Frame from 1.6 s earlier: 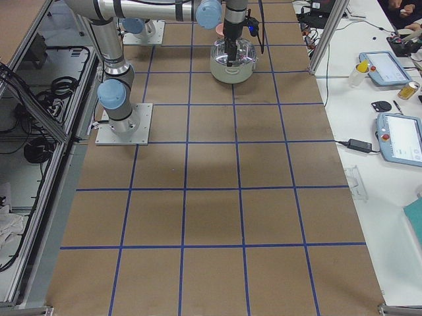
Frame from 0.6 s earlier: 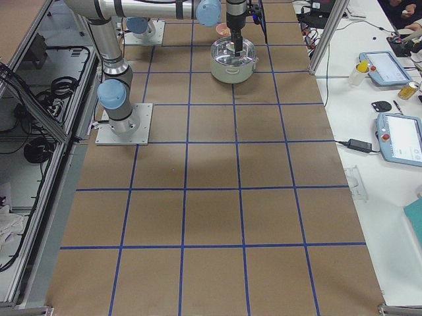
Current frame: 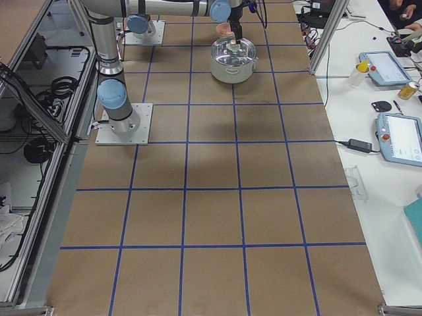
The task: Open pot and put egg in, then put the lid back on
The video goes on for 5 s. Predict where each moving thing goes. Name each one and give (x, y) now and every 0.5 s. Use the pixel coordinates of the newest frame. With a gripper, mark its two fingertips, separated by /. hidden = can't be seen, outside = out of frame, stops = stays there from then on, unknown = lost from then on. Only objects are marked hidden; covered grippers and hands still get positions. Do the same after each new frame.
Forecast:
glass pot lid: (233, 51) (233, 51) (233, 51) (233, 51) (233, 51) (235, 52) (237, 52) (239, 56) (238, 66) (237, 71) (236, 73)
robot's left gripper: (238, 10)/(237, 17) (230, 19)/(230, 27) (224, 25)/(224, 32) (224, 27)/(225, 35) stops
robot's right gripper: (234, 32)/(238, 44) (235, 34)/(241, 44) (233, 40)/(239, 50) (233, 41)/(238, 49) (233, 41)/(237, 49) (233, 42)/(237, 47) (238, 36)/(241, 41) (241, 47)/(243, 54) (241, 57)/(243, 63) (238, 61)/(241, 67) (238, 62)/(241, 68)

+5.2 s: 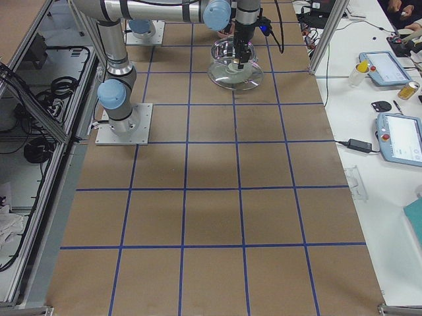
glass pot lid: (235, 73) (235, 73) (236, 75) (236, 78) (236, 82) (237, 84) (237, 84) (237, 83) (236, 71) (234, 57) (232, 47)
brown egg: (224, 31) hidden hidden hidden hidden hidden (229, 55) (227, 54) hidden hidden hidden
robot's left gripper: (224, 31)/(225, 38) (224, 33)/(224, 38) (228, 28)/(228, 33) (230, 19)/(230, 24) (231, 26)/(232, 31) (233, 44)/(234, 49) (233, 42)/(234, 49) (236, 29)/(236, 35) (229, 4)/(229, 11) outside/(224, 5) outside
robot's right gripper: (237, 62)/(240, 68) (237, 62)/(240, 69) (237, 63)/(241, 70) (238, 67)/(241, 74) (239, 70)/(242, 77) (239, 72)/(242, 79) (239, 72)/(242, 79) (239, 71)/(242, 78) (240, 58)/(244, 65) (235, 41)/(239, 46) (231, 37)/(236, 42)

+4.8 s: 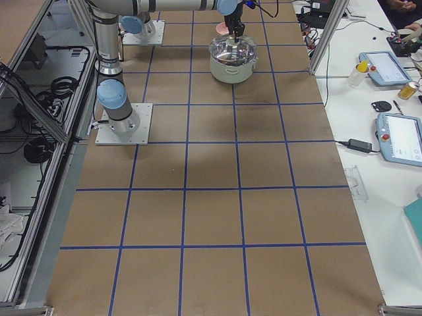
robot's right gripper: (232, 38)/(237, 43) (231, 39)/(236, 44) (231, 39)/(236, 44) (231, 40)/(236, 45) (231, 41)/(236, 46) (232, 41)/(236, 46) (232, 42)/(237, 47) (232, 40)/(238, 47) (234, 37)/(240, 43) (238, 39)/(245, 48) (240, 49)/(244, 62)

